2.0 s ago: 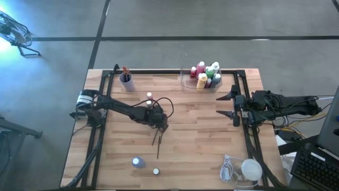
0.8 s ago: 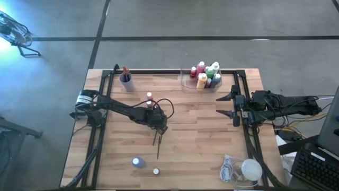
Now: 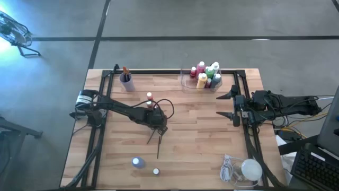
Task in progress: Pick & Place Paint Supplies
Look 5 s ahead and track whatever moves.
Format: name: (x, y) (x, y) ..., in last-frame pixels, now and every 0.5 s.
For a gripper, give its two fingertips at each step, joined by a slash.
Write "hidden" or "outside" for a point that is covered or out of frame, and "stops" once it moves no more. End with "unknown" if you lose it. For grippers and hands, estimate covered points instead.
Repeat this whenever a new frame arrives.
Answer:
thin black paintbrush: (154, 132) (151, 133) (147, 126) (139, 109) (131, 94) hidden hidden hidden hidden hidden (127, 75)
robot's left gripper: (158, 125)/(158, 125) (157, 125)/(157, 125) (156, 119)/(156, 119) (146, 95)/(146, 95) (126, 68)/(126, 68) (125, 59)/(125, 59) (124, 59)/(124, 59) (125, 63)/(125, 63) (126, 67)/(126, 67) (126, 71)/(126, 71) (127, 74)/(127, 74)

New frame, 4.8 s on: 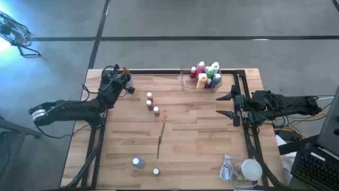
robot's left gripper: (126, 73)/(126, 73) (127, 75)/(127, 75) (126, 72)/(128, 73) (139, 63)/(141, 64) (154, 77)/(155, 80) (166, 97)/(167, 100) (168, 102)/(170, 106) (168, 107)/(170, 111) (167, 111)/(169, 114) (165, 114)/(167, 117) (165, 114)/(167, 118)

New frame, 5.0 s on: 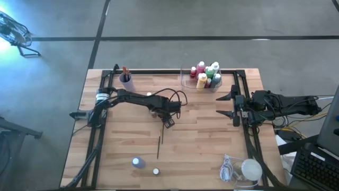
robot's left gripper: (165, 114)/(167, 118) (161, 110)/(164, 113) (160, 113)/(165, 117) (163, 114)/(167, 118) (161, 113)/(165, 117) (157, 109)/(162, 114) (162, 109)/(166, 114) (162, 112)/(166, 116) (162, 114)/(166, 118) (165, 116)/(166, 118) (166, 118)/(166, 118)

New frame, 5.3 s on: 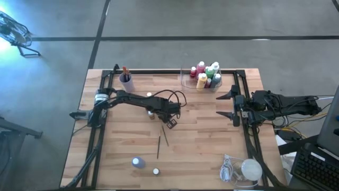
robot's left gripper: (166, 118)/(168, 119) (165, 115)/(167, 119) (164, 116)/(165, 119) (156, 112)/(157, 115) (143, 113)/(145, 115) (138, 116)/(140, 120) (147, 117)/(150, 124) (147, 116)/(150, 123) (150, 115)/(152, 122) (152, 113)/(155, 120) (154, 113)/(157, 119)

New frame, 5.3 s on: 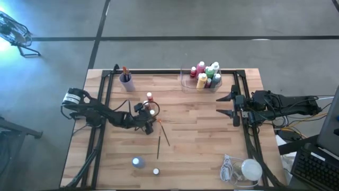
small light brown paint bottle: (153, 115) (154, 115) (156, 115) (160, 116) (166, 119) (172, 122) (180, 122) (179, 119) hidden hidden hidden
robot's left gripper: (154, 113)/(157, 119) (156, 117)/(157, 120) (154, 113)/(155, 117) (163, 116)/(163, 120) (167, 120)/(167, 124) (173, 123)/(172, 128) (180, 121)/(179, 126) (179, 118)/(178, 123) (176, 118)/(176, 123) (174, 121)/(173, 125) (173, 121)/(172, 126)
robot's right gripper: (216, 110)/(216, 101) (216, 111)/(216, 100) (216, 112)/(216, 99) (215, 106)/(215, 91) (195, 115)/(195, 103) (184, 120)/(184, 108) (184, 126)/(182, 113) (182, 126)/(181, 115) (178, 123)/(178, 114) (176, 125)/(176, 116) (175, 124)/(175, 116)

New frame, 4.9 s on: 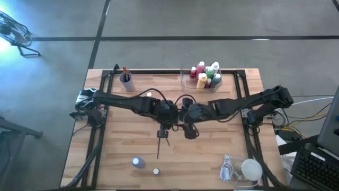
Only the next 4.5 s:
small light brown paint bottle: hidden hidden hidden hidden (186, 104) (193, 88) hidden hidden hidden hidden
robot's left gripper: (173, 121)/(172, 126) (173, 121)/(172, 126) (173, 121)/(172, 125) (172, 118)/(172, 126) (159, 103)/(160, 113) (160, 99)/(162, 107) stops
robot's right gripper: (175, 125)/(175, 116) (176, 124)/(175, 117) (176, 123)/(176, 118) (176, 121)/(176, 116) (186, 108)/(187, 104) (194, 82)/(196, 79) (193, 80)/(195, 77) (190, 78)/(191, 75) (192, 84)/(193, 81) (191, 85)/(192, 82)

